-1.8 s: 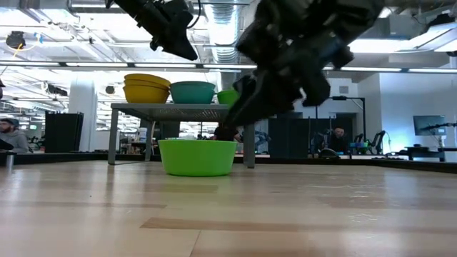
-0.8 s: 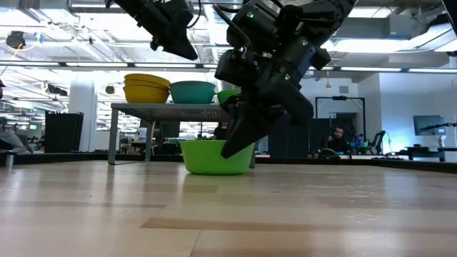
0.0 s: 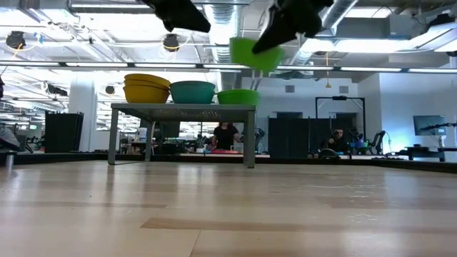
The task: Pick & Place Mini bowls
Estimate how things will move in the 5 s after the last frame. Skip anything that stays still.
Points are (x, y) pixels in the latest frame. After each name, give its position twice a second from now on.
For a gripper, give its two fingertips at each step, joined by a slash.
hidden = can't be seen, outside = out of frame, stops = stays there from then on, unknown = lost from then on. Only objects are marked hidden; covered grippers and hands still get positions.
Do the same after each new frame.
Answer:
green plastic bowl: (256, 55) (251, 60) (239, 81) (241, 89) (242, 95) stops
robot's left gripper: (207, 31)/(208, 29) (196, 39)/(195, 37) (184, 48)/(181, 47) (181, 57)/(179, 56) (181, 57)/(180, 56) (181, 57)/(180, 56) (181, 57)/(180, 56) (182, 57)/(180, 55) (190, 46)/(188, 44) (192, 43)/(190, 41) (192, 42)/(191, 40)
robot's right gripper: (253, 55)/(253, 55) (247, 59)/(247, 59) (234, 83)/(234, 83) (236, 88)/(236, 87) (237, 90)/(236, 87) (228, 70)/(228, 65) (257, 54)/(254, 52) (360, 68)/(351, 72) outside/(441, 64) outside outside

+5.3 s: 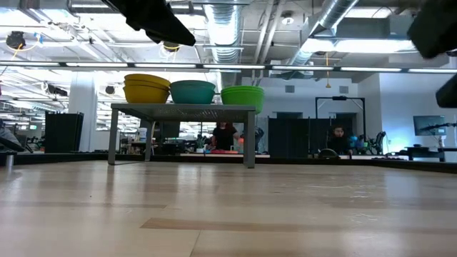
teal plastic bowl: hidden hidden (397, 25) (297, 6) (248, 16) (222, 37) (211, 58) (206, 63) (203, 62) stops
robot's left gripper: (192, 42)/(191, 40) (192, 42)/(191, 40) (166, 36)/(162, 32) (160, 29)/(156, 24) (158, 26)/(154, 21) (163, 31)/(160, 27) stops
robot's right gripper: outside outside (401, 84)/(399, 86) (279, 6)/(279, 8) outside (233, 47)/(233, 47) (216, 59)/(216, 59) (218, 71)/(219, 71) (213, 69)/(213, 70) stops

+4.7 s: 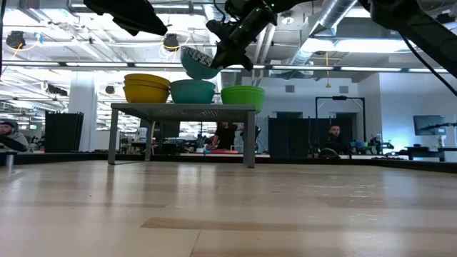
teal plastic bowl: (201, 64) (199, 64) (198, 69) (195, 69) (196, 78) (195, 83) stops
robot's left gripper: (164, 32)/(160, 29) (164, 32)/(160, 29) (164, 32)/(160, 29) (162, 44)/(159, 41) (163, 41)/(160, 38) (164, 39)/(161, 36) (165, 38)/(162, 35) (168, 37)/(165, 35) outside outside outside
robot's right gripper: (211, 70)/(211, 70) (211, 70)/(211, 70) (209, 70)/(210, 71) (205, 74)/(206, 75) (207, 79)/(208, 79) (207, 79)/(209, 79) (206, 77)/(208, 79) (218, 52)/(220, 54) outside outside/(294, 0) (332, 2)/(329, 6)

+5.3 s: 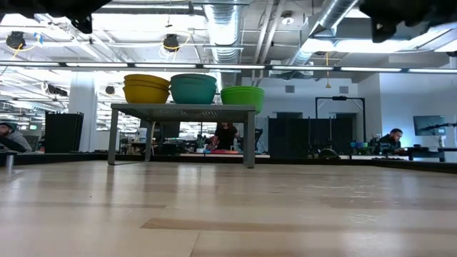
robot's left gripper: outside outside (108, 23)/(105, 20) (117, 34)/(115, 31) stops
robot's right gripper: (360, 3)/(356, 7) (367, 32)/(364, 36) (357, 66)/(354, 68) (354, 68)/(351, 70) stops

